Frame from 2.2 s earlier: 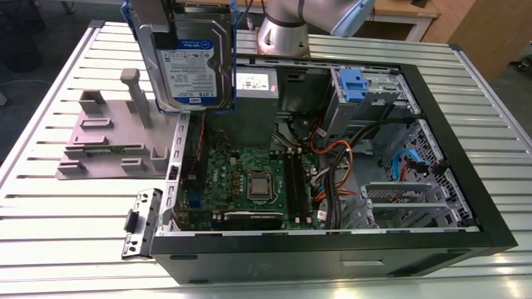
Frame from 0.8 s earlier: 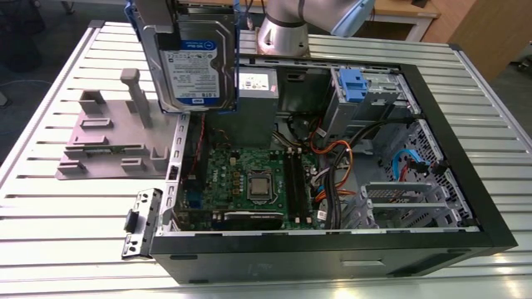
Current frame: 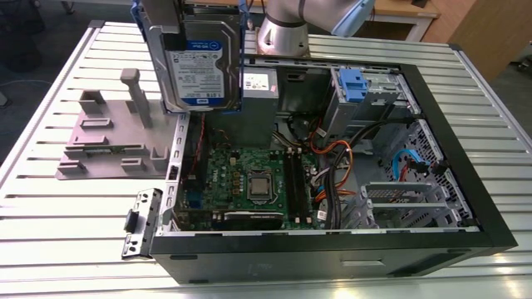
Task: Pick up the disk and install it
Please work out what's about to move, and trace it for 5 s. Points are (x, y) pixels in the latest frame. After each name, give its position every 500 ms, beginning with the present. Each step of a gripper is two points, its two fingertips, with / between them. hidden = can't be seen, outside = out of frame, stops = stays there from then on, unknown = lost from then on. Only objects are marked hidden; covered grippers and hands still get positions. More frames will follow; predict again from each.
hard disk in blue caddy: (194, 58) (197, 58) (200, 59) (203, 59) (206, 59) (209, 59) (211, 59) (215, 60) (217, 60) (220, 60) (223, 60)
robot gripper: (175, 49)/(178, 42) (179, 49)/(181, 42) (182, 49)/(184, 42) (185, 50)/(187, 42) (188, 50)/(190, 42) (190, 50)/(192, 42) (193, 50)/(194, 42) (196, 51)/(198, 43) (199, 51)/(201, 43) (202, 51)/(204, 43) (206, 51)/(207, 43)

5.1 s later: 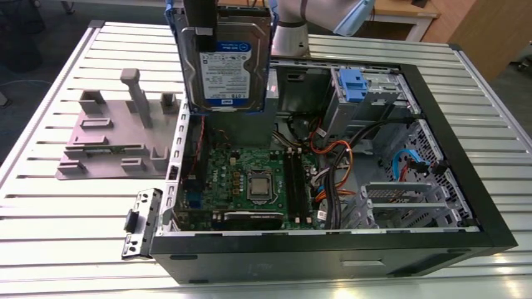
hard disk in blue caddy: (224, 60) (227, 60) (230, 60) (233, 61) (235, 61) (238, 61) (241, 61) (245, 61) (249, 61) (252, 62) (256, 62)
robot gripper: (206, 51)/(208, 43) (209, 51)/(211, 43) (212, 51)/(213, 44) (215, 51)/(216, 44) (218, 51)/(219, 44) (221, 51)/(222, 44) (225, 52)/(226, 45) (229, 52)/(229, 45) (233, 52)/(234, 45) (237, 53)/(237, 45) (241, 53)/(241, 46)

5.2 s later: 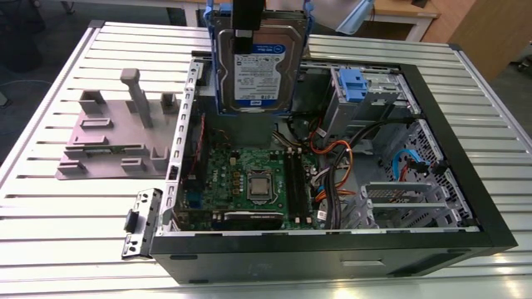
hard disk in blue caddy: (257, 62) (261, 62) (265, 63) (269, 63) (273, 63) (277, 63) (281, 63) (285, 64) (289, 64) (293, 64) (297, 64)
robot gripper: (243, 53)/(243, 46) (246, 53)/(246, 46) (251, 53)/(251, 46) (255, 54)/(255, 47) (259, 54)/(259, 47) (263, 54)/(263, 47) (268, 54)/(267, 47) (272, 55)/(272, 47) (277, 55)/(276, 47) (281, 55)/(280, 48) (286, 56)/(284, 48)

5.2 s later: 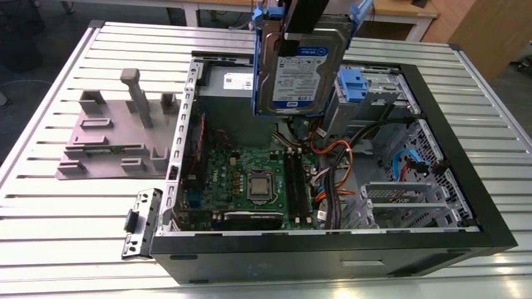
hard disk in blue caddy: (298, 64) (302, 65) (306, 65) (309, 65) (313, 65) (318, 66) (322, 66) (325, 66) (329, 66) (333, 66) (337, 66)
robot gripper: (288, 56)/(286, 48) (292, 56)/(290, 48) (296, 56)/(295, 48) (300, 56)/(298, 49) (305, 56)/(303, 49) (309, 56)/(307, 49) (314, 57)/(312, 50) (318, 57)/(315, 50) (322, 58)/(319, 50) (326, 58)/(323, 51) (331, 58)/(328, 51)

